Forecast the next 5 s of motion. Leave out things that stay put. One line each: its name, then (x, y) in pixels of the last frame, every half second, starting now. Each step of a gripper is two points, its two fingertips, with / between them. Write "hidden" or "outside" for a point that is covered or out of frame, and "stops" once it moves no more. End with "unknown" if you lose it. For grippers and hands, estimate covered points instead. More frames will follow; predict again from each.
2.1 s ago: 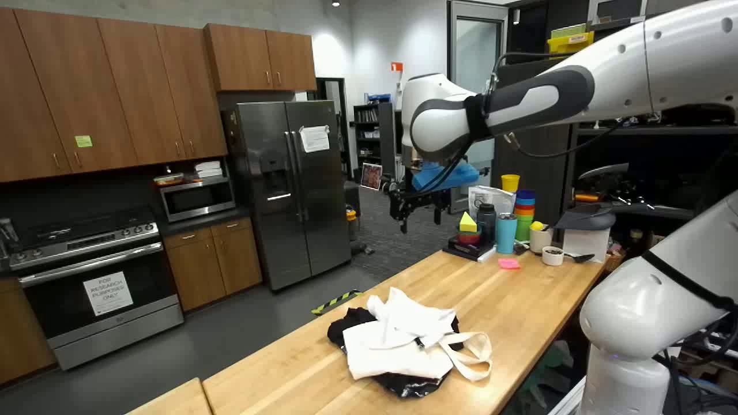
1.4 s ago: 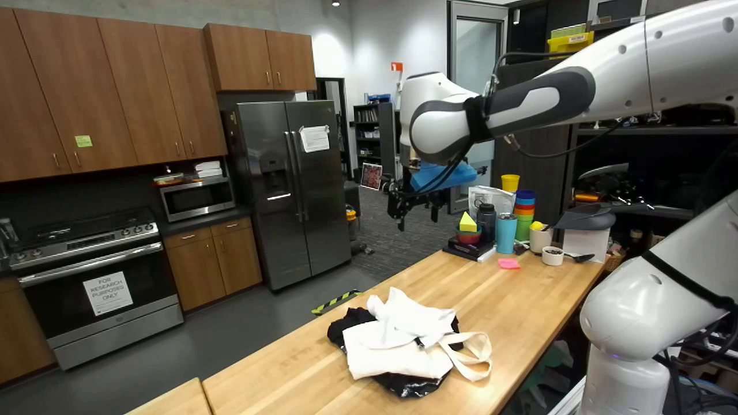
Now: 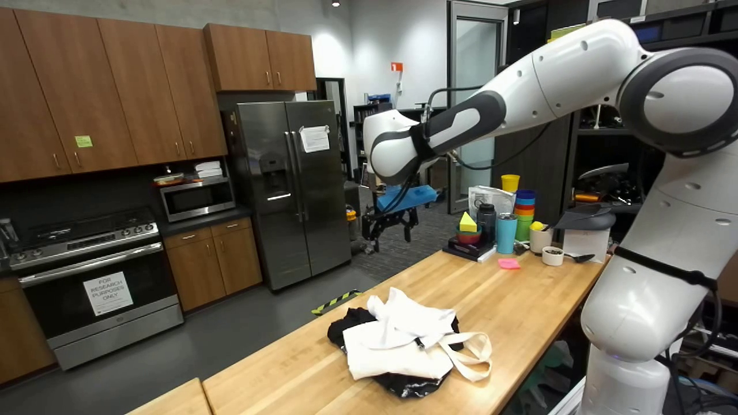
gripper: (406, 242)/(377, 252) (401, 242)/(373, 252) (394, 245)/(367, 257) (389, 254)/(363, 266) (386, 262)/(360, 274) (385, 264)/(359, 275) (383, 265)/(357, 275) (384, 271)/(357, 282) (385, 278)/(359, 290) (384, 278)/(358, 291) (388, 283)/(363, 298)

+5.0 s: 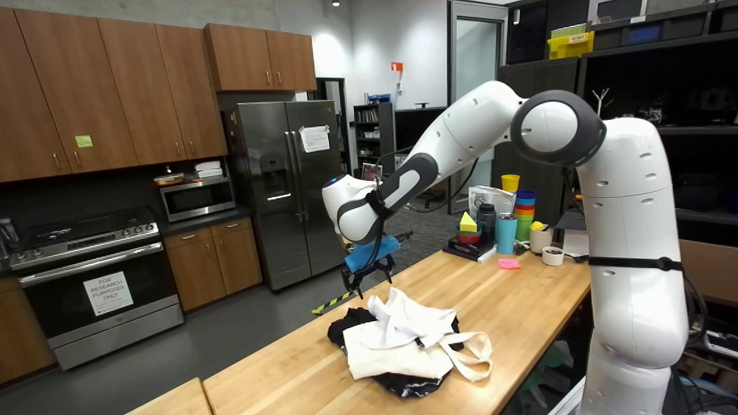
white cloth: (408, 319) (408, 319) (408, 319) (408, 319) (408, 319) (408, 320) (408, 320) (406, 319) (398, 316) (386, 314) (378, 313)
gripper: (388, 283)/(363, 298) (390, 292)/(366, 307) (393, 297)/(370, 313) (398, 299)/(376, 316) (395, 300)/(375, 316) (391, 309)/(383, 316) (390, 313)/(386, 317) (381, 310)/(381, 311) (358, 301)/(358, 301) (345, 291)/(345, 292) (343, 273)/(342, 274)

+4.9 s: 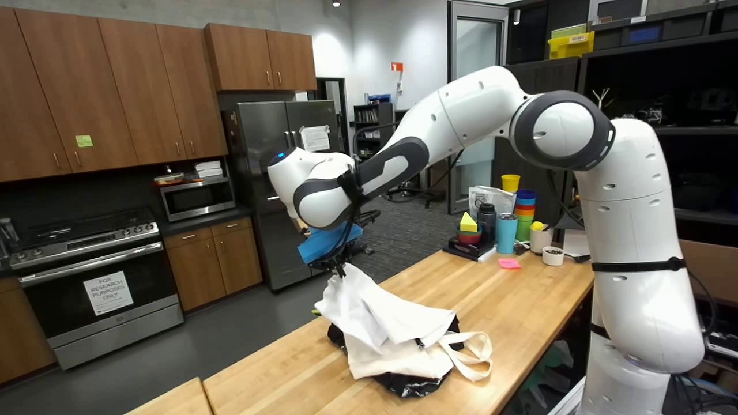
white cloth: (378, 314) (379, 312) (372, 311) (348, 319) (324, 330) (309, 332) (311, 334) (307, 338) (300, 342) (309, 350) (314, 354)
gripper: (343, 276)/(342, 276) (347, 267)/(346, 267) (332, 267)/(331, 267) (282, 262)/(281, 262) (238, 275)/(237, 275) (220, 272)/(219, 273) (220, 275)/(220, 276) (211, 289)/(211, 289) (194, 300)/(192, 302) (205, 313)/(186, 331) (235, 329)/(205, 363)

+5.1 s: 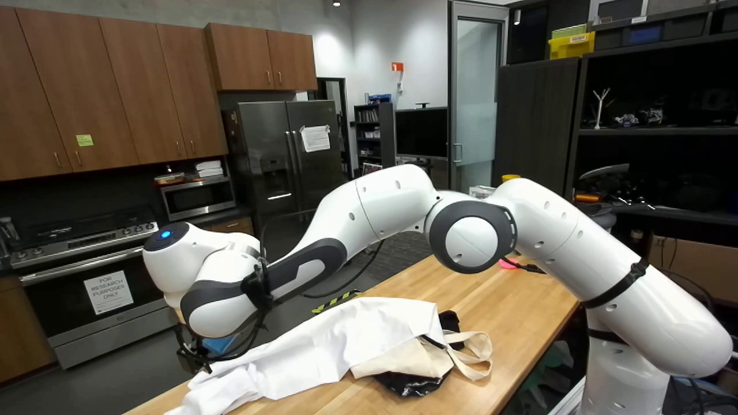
white cloth: (314, 354) (314, 354) (314, 354) (314, 354) (314, 354) (313, 354) (309, 361) (313, 371) (316, 373) stops
gripper: (238, 334)/(209, 368) (245, 365)/(217, 398) (235, 373)/(210, 409) (227, 379)/outside (225, 395)/(216, 414) (221, 407)/(221, 408) outside outside outside outside outside

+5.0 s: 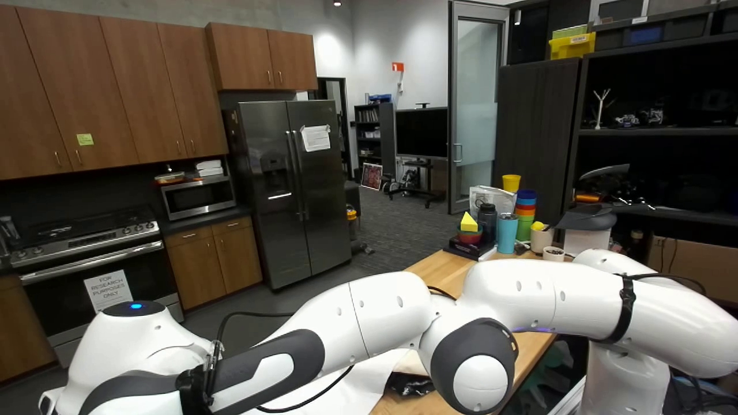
white cloth: (321, 373) (330, 372) (338, 369) stops
gripper: outside outside (163, 355)/(125, 403) (253, 294)/(230, 327) (316, 267)/(301, 295) (353, 265)/(340, 294) (363, 258)/(351, 287) (343, 254)/(329, 284) (294, 277)/(277, 314) (234, 310)/(210, 351) (230, 342)/(205, 384)

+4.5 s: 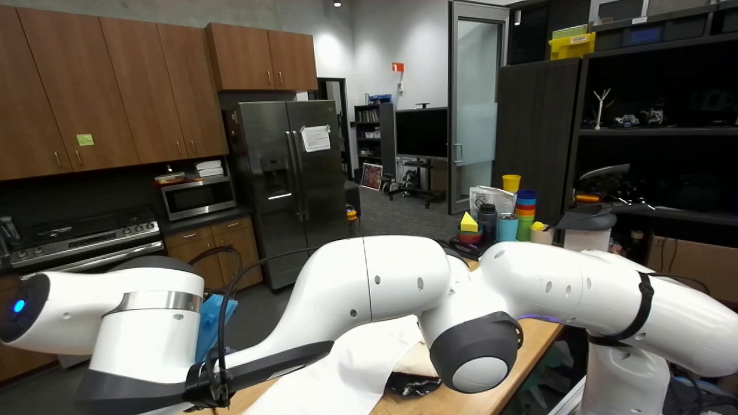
gripper: (232, 312)/(207, 353) (231, 343)/(207, 385) (247, 344)/(225, 385) (276, 327)/(256, 365) (300, 299)/(281, 332) (312, 289)/(292, 319) (317, 287)/(296, 316) (318, 288)/(296, 316) (311, 296)/(288, 324) (304, 317)/(281, 346) (302, 325)/(278, 355)

